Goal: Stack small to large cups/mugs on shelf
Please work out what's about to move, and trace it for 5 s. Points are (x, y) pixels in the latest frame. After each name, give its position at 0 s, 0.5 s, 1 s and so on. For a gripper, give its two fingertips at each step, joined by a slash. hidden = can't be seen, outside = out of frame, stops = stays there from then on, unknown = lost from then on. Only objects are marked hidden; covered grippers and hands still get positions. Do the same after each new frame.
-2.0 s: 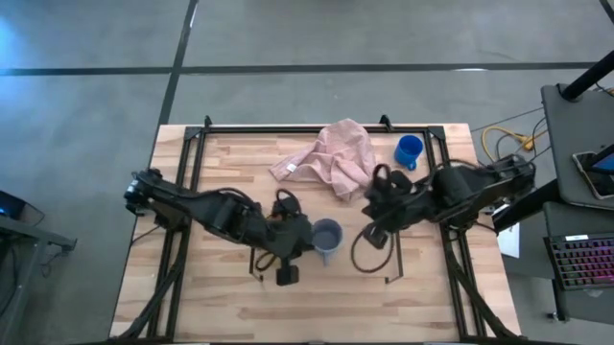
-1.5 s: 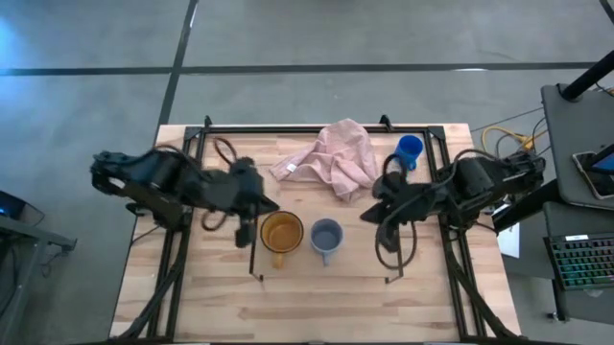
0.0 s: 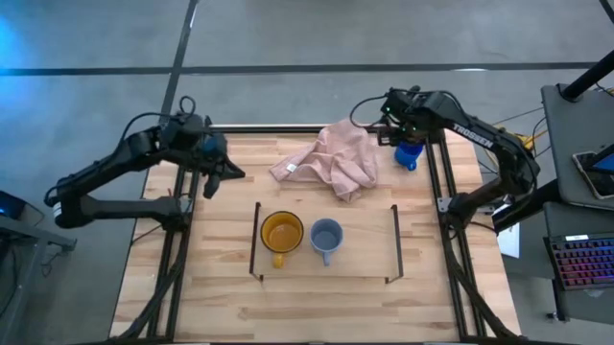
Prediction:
bright blue mug: (409, 151) (409, 151) (409, 151) (409, 151) (409, 151) (403, 154) (380, 192) (377, 228) (381, 239) (376, 239) (373, 240)
robot's left gripper: (245, 173)/(245, 173) (259, 167)/(259, 167) (266, 165)/(266, 165) (266, 164)/(266, 164) (266, 164)/(266, 164) (267, 165)/(267, 165) (270, 170)/(270, 170) stops
robot's right gripper: (393, 143)/(404, 143) (400, 142)/(410, 142) (394, 145)/(403, 144) (394, 151)/(400, 151) (398, 149)/(398, 149) (390, 152)/(390, 152) (362, 183)/(362, 183) (364, 229)/(364, 229) (367, 233)/(368, 233) (359, 235)/(360, 235) (357, 236)/(358, 236)

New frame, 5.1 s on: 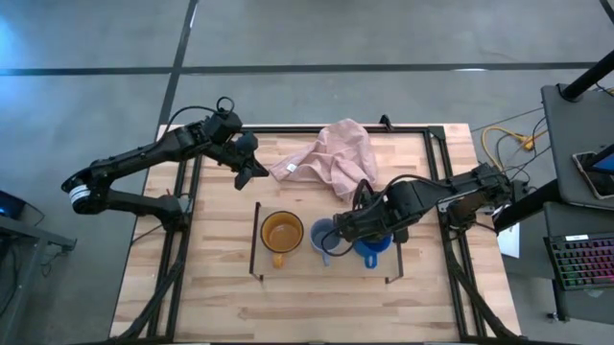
robot's left gripper: (269, 171)/(269, 171) (269, 171)/(269, 171) (269, 171)/(269, 171) (267, 158)/(267, 158) (189, 128)/(189, 128) (142, 162)/(142, 162) (171, 158)/(171, 158) (200, 161)/(200, 161) (217, 158)/(217, 158) stops
robot's right gripper: (356, 236)/(357, 236) (353, 239)/(358, 240) (353, 236)/(364, 237) (330, 185)/(337, 182) (347, 177)/(344, 163) (315, 205)/(309, 193) (358, 174)/(354, 164) (391, 165)/(388, 156) (402, 171)/(400, 163) (409, 175)/(407, 167) (404, 181)/(403, 173)

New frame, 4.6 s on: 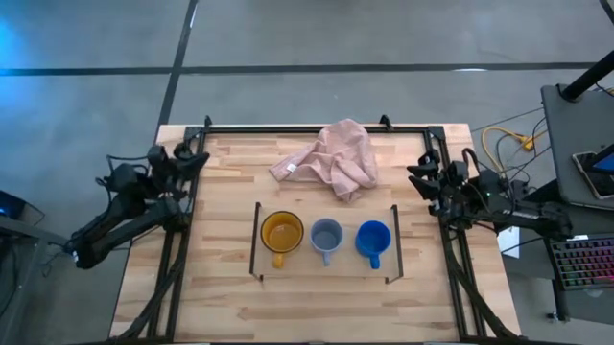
robot's left gripper: (212, 154)/(212, 154) (215, 155)/(215, 155) (226, 179)/(226, 179) (205, 138)/(205, 138) (179, 134)/(179, 134) (181, 138)/(181, 138) (101, 111)/(101, 111) (125, 78)/(125, 78) (72, 111)/(72, 111) outside outside

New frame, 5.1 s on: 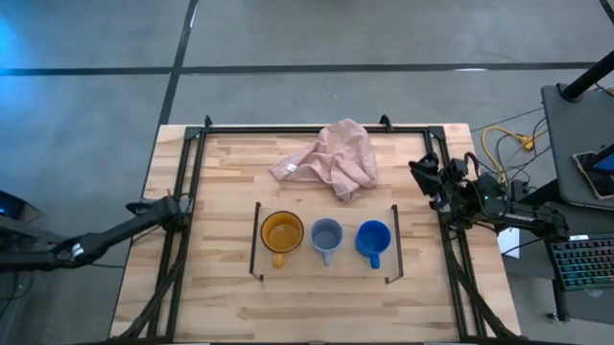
robot's left gripper: outside outside (57, 126)/(57, 126) (129, 127)/(129, 127) (190, 149)/(190, 149) (205, 161)/(205, 161) (211, 162)/(211, 162) (217, 162)/(217, 162) (233, 174)/(233, 174) (238, 181)/(238, 181) (239, 181)/(239, 181)
robot's right gripper: (411, 169)/(409, 163) (409, 168)/(407, 162) (409, 168)/(407, 162) (409, 168)/(407, 162) (409, 168)/(407, 163) (409, 168)/(407, 163) (409, 169)/(407, 163) (400, 181)/(399, 174) (389, 189)/(389, 181) (386, 193)/(386, 186) (385, 194)/(385, 187)

